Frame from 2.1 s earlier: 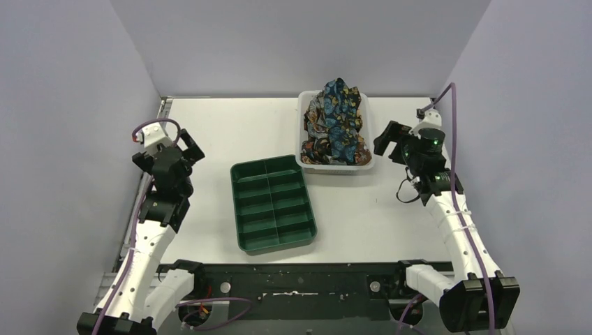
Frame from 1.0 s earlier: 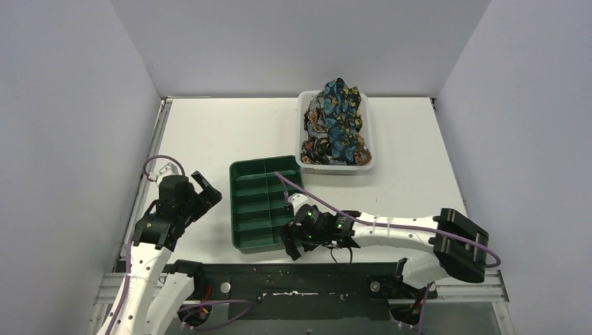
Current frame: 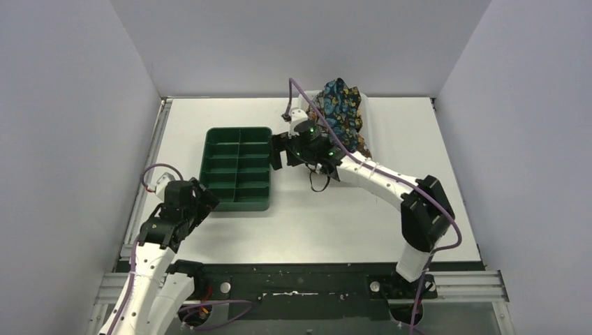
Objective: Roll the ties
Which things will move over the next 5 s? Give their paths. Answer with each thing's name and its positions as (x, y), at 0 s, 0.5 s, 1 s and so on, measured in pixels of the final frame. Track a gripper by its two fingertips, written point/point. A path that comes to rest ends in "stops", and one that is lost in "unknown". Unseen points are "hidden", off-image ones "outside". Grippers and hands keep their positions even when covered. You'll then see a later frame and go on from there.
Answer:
green compartment tray: (237, 169) (237, 169) (236, 169) (234, 168) (233, 168) (233, 168) (248, 162) (250, 164) (247, 160) (237, 146) (231, 132)
white plastic basket: (335, 132) (339, 132) (351, 128) (362, 125) stops
blue floral tie: (340, 118) (345, 117) (355, 113) (362, 113) stops
pile of brown patterned ties: (333, 131) (338, 130) (351, 126) (360, 123) stops
robot's left gripper: (199, 217)/(217, 198) (209, 217)/(223, 199) (196, 199)/(211, 182) (180, 185)/(196, 165) (188, 204)/(203, 183) (206, 214)/(218, 194) (206, 194)/(217, 176) (204, 154)/(216, 137) (181, 180)/(198, 161) (178, 192)/(195, 171) (181, 178)/(196, 159)
robot's right gripper: (267, 161)/(290, 153) (265, 156)/(288, 147) (298, 163)/(322, 158) (280, 177)/(303, 168) (256, 157)/(278, 144) (236, 150)/(254, 137) (262, 144)/(282, 135) (262, 158)/(283, 145) (252, 238)/(268, 218) (224, 179)/(244, 168) (244, 140)/(266, 132)

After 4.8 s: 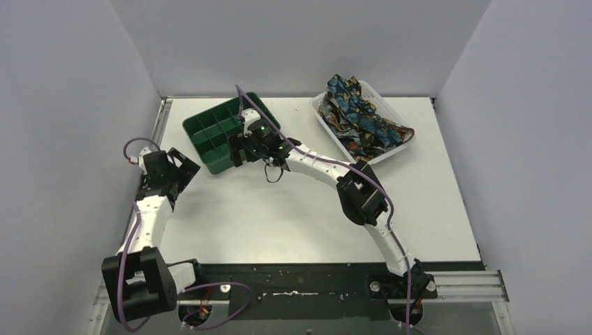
green compartment tray: (231, 132) (231, 132) (238, 131) (255, 128) (260, 127) stops
blue floral tie: (362, 113) (362, 113) (362, 113) (362, 113) (362, 113) (362, 113) (362, 113) (364, 111) (374, 106) (375, 109) (372, 116)
robot's left gripper: (181, 185)/(196, 166) (185, 160)/(198, 142) (205, 137)/(219, 126) (216, 131)/(231, 120) (204, 148)/(222, 136) (218, 175)/(237, 166) (219, 179)/(238, 171) stops
robot's right gripper: (230, 157)/(251, 148) (270, 114)/(291, 110) (265, 136)/(285, 131) (285, 136)/(306, 130) (349, 94)/(374, 95) (339, 95)/(359, 96) (340, 94)/(348, 94) (348, 89)/(348, 89) (365, 69)/(366, 69) (364, 79)/(364, 79) (363, 85)/(364, 85)

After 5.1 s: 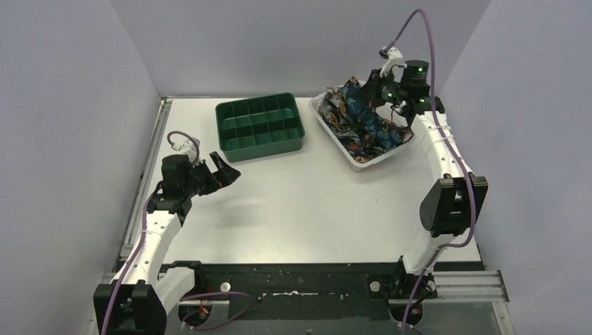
white plastic basket: (362, 125) (362, 125) (362, 125) (362, 125) (366, 124) (393, 116) stops
blue floral tie: (372, 118) (327, 157) (300, 197) (296, 207) (298, 204) (298, 204) (298, 204) (298, 204) (297, 204) (297, 202) (301, 185)
pile of brown patterned ties: (360, 121) (360, 121) (360, 121) (360, 121) (365, 120) (394, 113) stops
robot's left gripper: (221, 180)/(240, 172) (211, 182)/(230, 171) (208, 193)/(227, 179) (233, 192)/(256, 186) (238, 192)/(260, 189) (240, 190)/(260, 189) (244, 178)/(264, 181) (259, 182)/(265, 185) (253, 182)/(253, 182) (251, 186)/(251, 186) (238, 151)/(238, 151)
robot's right gripper: (351, 95)/(351, 95) (284, 173)/(284, 173) (272, 231)/(276, 225) (311, 174)/(332, 170) (314, 149)/(335, 147) (345, 145)/(366, 147) (322, 157)/(343, 156) (323, 163)/(343, 162) (323, 161)/(334, 160) (334, 161)/(334, 161) (360, 135)/(360, 135)

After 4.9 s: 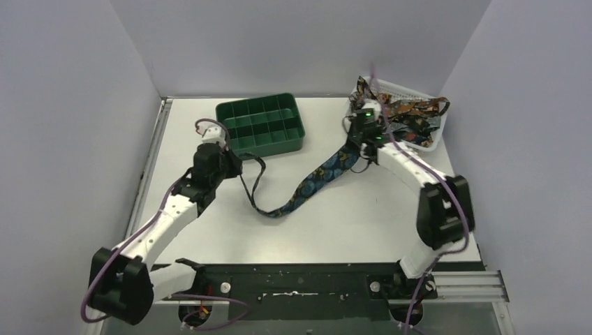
blue floral tie: (301, 184) (303, 188) (302, 193) (298, 195) (300, 197) (300, 197) (302, 195) (308, 187) (306, 192) (302, 201) (298, 200)
robot's left gripper: (241, 160)/(241, 160) (233, 189)/(233, 189) (217, 205)/(229, 194) (202, 208)/(222, 195) (199, 218)/(220, 205) (200, 219)/(216, 211) (210, 212)/(210, 211) (221, 184)/(221, 184) (220, 195)/(220, 195) (203, 218)/(210, 203) (190, 213)/(204, 196)
robot's right gripper: (348, 142)/(348, 142) (365, 187)/(366, 187) (352, 167)/(370, 169) (312, 182)/(327, 167) (314, 191)/(324, 173) (317, 194)/(326, 174) (317, 198)/(326, 182) (326, 179)/(327, 178) (328, 187)/(328, 187) (318, 193)/(332, 174) (279, 195)/(289, 177)

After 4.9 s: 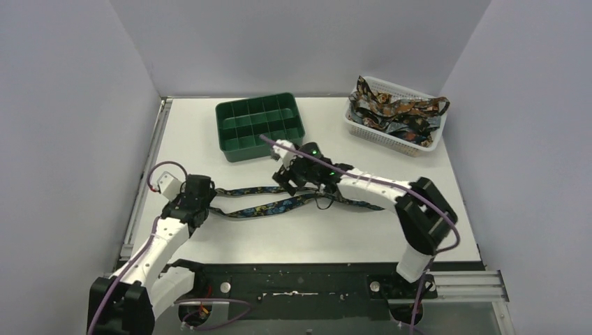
robot's left gripper: (191, 212)/(205, 193) (193, 213)/(208, 200) (199, 204)/(205, 199) (207, 176)/(207, 176) (203, 192)/(203, 192) (195, 199)/(197, 195) (182, 198)/(189, 183) (199, 205)/(209, 192) (199, 203)/(209, 190) stops
robot's right gripper: (280, 184)/(290, 167) (286, 197)/(293, 179) (297, 189)/(302, 178) (301, 186)/(301, 186) (285, 215)/(291, 205) (311, 172)/(334, 163) (359, 191)/(383, 201) (374, 199)/(392, 209) (373, 189)/(390, 196) (371, 192)/(382, 196) (377, 193)/(377, 193)

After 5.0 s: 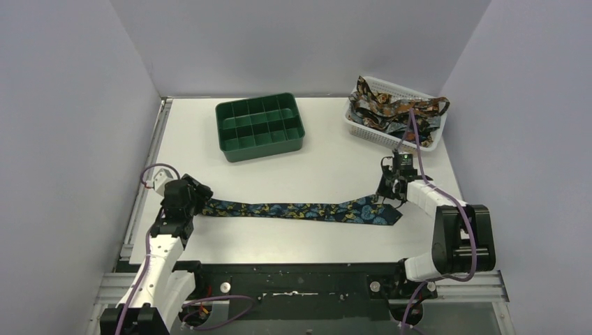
blue floral tie: (299, 211) (299, 211) (297, 211) (297, 211) (297, 211) (306, 207) (315, 203) stops
robot's left gripper: (196, 200)/(207, 188) (194, 200)/(205, 188) (190, 197)/(202, 184) (189, 199)/(201, 185) (188, 203)/(201, 189) (193, 203)/(206, 188) (210, 217)/(221, 205) (218, 214)/(222, 208) (220, 209)/(220, 209) (219, 206)/(219, 205) (214, 207)/(214, 206)
robot's right gripper: (377, 193)/(377, 193) (379, 189)/(379, 189) (385, 203)/(385, 203) (374, 195)/(389, 204) (351, 208)/(370, 218) (383, 181)/(398, 194) (313, 193)/(331, 191) (264, 209)/(277, 195) (262, 214)/(268, 198) (263, 210)/(264, 204) (263, 211)/(265, 204)

